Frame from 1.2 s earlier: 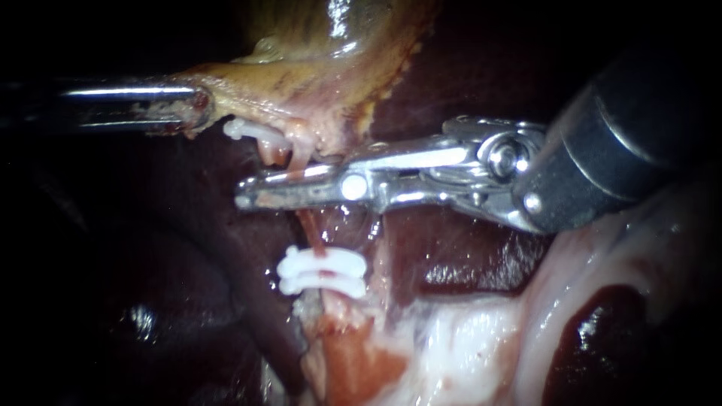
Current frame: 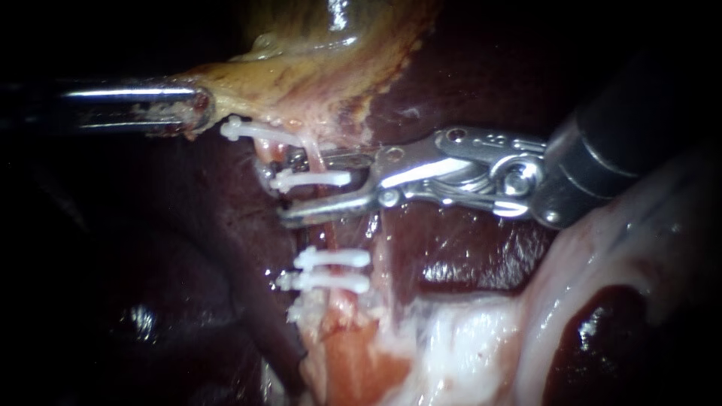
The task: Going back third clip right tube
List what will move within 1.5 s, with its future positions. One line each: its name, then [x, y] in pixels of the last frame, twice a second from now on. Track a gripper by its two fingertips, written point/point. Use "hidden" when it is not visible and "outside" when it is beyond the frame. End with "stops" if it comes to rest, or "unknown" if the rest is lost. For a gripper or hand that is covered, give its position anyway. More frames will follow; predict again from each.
white surgical clip: [311, 179] [311, 181] [314, 182] [336, 186]
yellowish gallbladder with clipped tubes: [319, 68] [320, 69] [323, 71] [338, 81]
left gripper: [211, 100]/[208, 120] [210, 99]/[207, 119] [214, 101]/[211, 120] [248, 118]/[244, 138]
right gripper: [267, 170]/[282, 218] [368, 180]/[364, 253] [414, 177]/[414, 254] [422, 178]/[423, 256]

